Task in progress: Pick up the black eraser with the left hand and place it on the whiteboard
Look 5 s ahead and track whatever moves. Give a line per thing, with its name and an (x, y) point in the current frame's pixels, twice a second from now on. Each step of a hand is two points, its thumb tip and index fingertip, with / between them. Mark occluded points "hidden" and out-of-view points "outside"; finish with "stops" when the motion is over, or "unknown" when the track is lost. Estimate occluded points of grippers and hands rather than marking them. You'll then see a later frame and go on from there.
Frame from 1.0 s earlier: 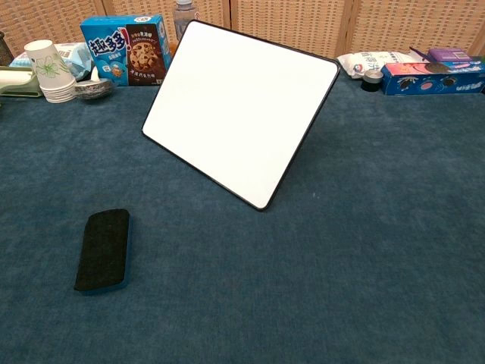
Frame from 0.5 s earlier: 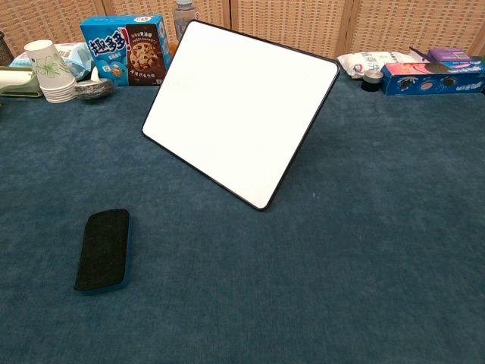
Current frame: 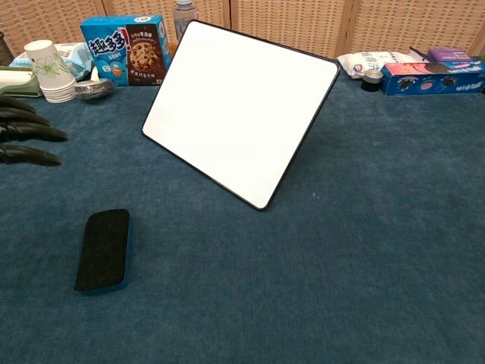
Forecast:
black eraser with blue base: (104, 251) (104, 251) (104, 251) (106, 250) (120, 165) (156, 71) (199, 64) (212, 75) (211, 81) stops
left robot hand: (0, 206)/(61, 162) (27, 268)/(135, 232) (66, 279)/(171, 249) (85, 275)/(130, 259) (108, 192)/(145, 164) (155, 96)/(178, 61) (202, 89)/(219, 56) (214, 97)/(233, 64) (213, 100)/(256, 22) (190, 93)/(228, 4) (160, 90)/(189, 0)

